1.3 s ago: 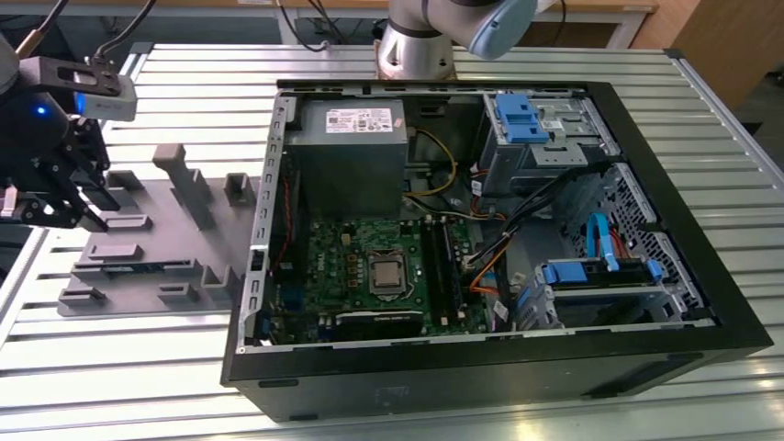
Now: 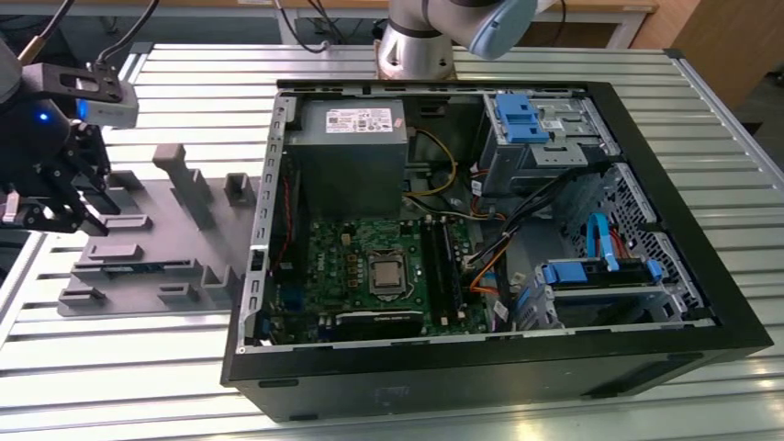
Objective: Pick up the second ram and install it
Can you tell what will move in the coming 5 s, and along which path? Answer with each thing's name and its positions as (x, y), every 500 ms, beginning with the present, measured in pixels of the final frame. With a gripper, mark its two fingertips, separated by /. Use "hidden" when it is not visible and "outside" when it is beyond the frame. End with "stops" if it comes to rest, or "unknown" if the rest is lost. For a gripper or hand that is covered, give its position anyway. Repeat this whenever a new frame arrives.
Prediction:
gripper: (114, 217)/(104, 237) (114, 219)/(104, 238) (115, 220)/(105, 239) (116, 221)/(106, 240) (118, 224)/(108, 243) (120, 227)/(110, 246) (121, 229)/(112, 248) stops

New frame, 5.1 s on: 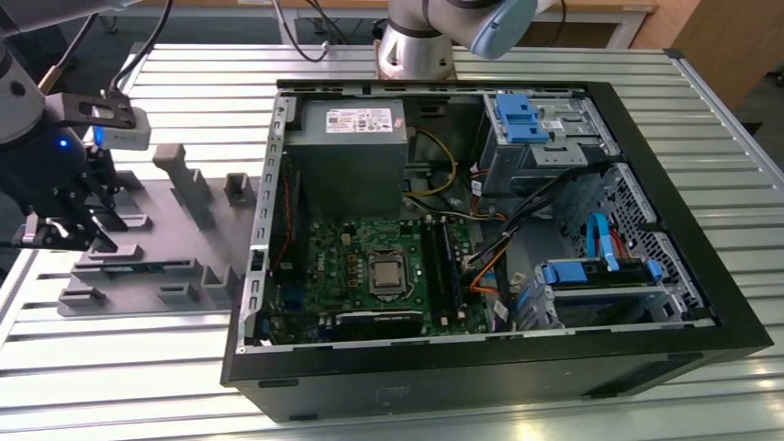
gripper: (122, 234)/(113, 253) (125, 235)/(117, 254) (127, 237)/(119, 256) (128, 240)/(120, 259) (129, 243)/(121, 262) (131, 246)/(123, 264) (132, 249)/(125, 267) (133, 251)/(126, 270) stops

